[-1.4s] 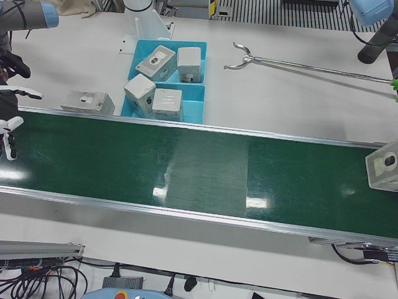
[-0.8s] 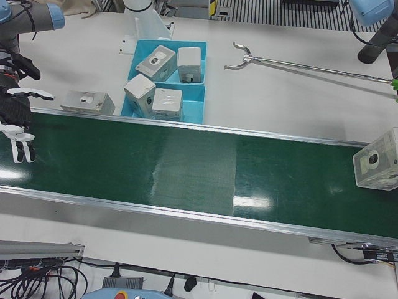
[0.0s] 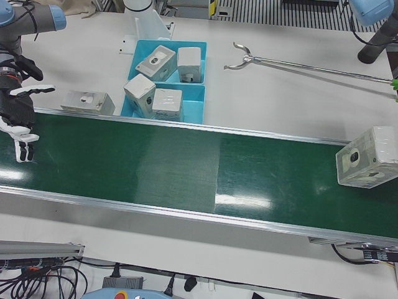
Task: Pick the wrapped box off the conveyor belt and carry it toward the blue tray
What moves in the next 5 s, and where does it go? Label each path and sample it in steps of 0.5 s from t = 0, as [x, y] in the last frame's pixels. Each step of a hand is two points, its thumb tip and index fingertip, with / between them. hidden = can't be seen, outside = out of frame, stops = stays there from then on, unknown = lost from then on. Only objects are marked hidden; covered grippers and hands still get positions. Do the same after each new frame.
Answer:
large plastic-wrapped white box: [369, 157] [359, 156] [349, 155] [339, 153] [327, 152] [314, 150] [302, 149] [290, 148] [278, 147] [266, 145] [254, 144]
five-fingered robot hand: [55, 88]/[39, 138] [52, 85]/[34, 124] [50, 81]/[30, 111] [48, 78]/[25, 97] outside outside outside outside outside outside outside

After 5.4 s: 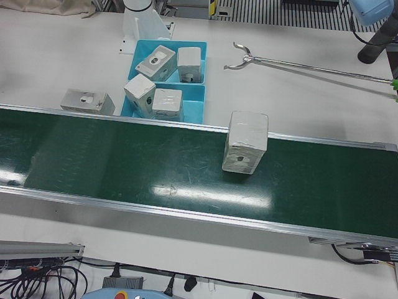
large plastic-wrapped white box: [245, 143] [233, 141] [220, 140] [208, 139] [196, 137] [184, 136] [172, 135] [160, 133] [149, 132] [138, 131] [127, 130]
metal reacher tool with green handle: [319, 70] [319, 70] [319, 70] [319, 70] [319, 70] [319, 70] [319, 70] [319, 70] [319, 70] [316, 65] [310, 56]

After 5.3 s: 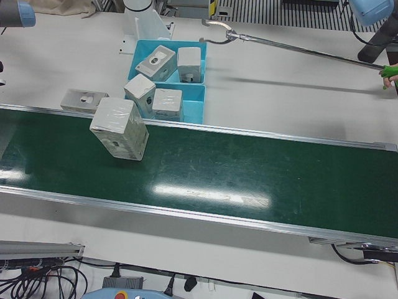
large plastic-wrapped white box: [121, 129] [110, 128] [99, 126] [88, 125] [77, 124] [66, 123] [55, 121] [49, 117] [46, 110] [66, 96] [95, 78]
small wrapped white box: [168, 105] [167, 107] [172, 91] [181, 62] [188, 40] [181, 48] [175, 55] [172, 59] stops
small white box with dark circle: [142, 97] [142, 97] [142, 97] [142, 97] [142, 97] [142, 97] [142, 97] [142, 96] [140, 96] [153, 78] [172, 52]
small white printed box: [190, 65] [190, 65] [190, 65] [190, 65] [190, 64] [191, 60] [191, 57] stops
metal reacher tool with green handle: [307, 52] [292, 86] [288, 88] [292, 67] [294, 50] [288, 57] [282, 64] [270, 78] [255, 100] [262, 83] [280, 51]
five-fingered robot hand: [6, 83]/[0, 117] [5, 83]/[0, 118] [5, 84]/[0, 118] [6, 84]/[0, 119] [9, 85]/[2, 120] [26, 87]/[17, 128] [43, 90]/[32, 135] [48, 87]/[37, 130] [44, 79]/[33, 113] [65, 66]/[55, 98] [97, 50]/[87, 84]
human hand: [389, 67]/[386, 86] [375, 86]/[376, 104] [373, 87]/[374, 104] [381, 74]/[377, 93] [386, 63]/[380, 84] [378, 66]/[373, 85] [370, 69]/[367, 87] [355, 82]/[354, 100] [332, 106]/[337, 123] [343, 91]/[347, 107] [368, 61]/[368, 75]

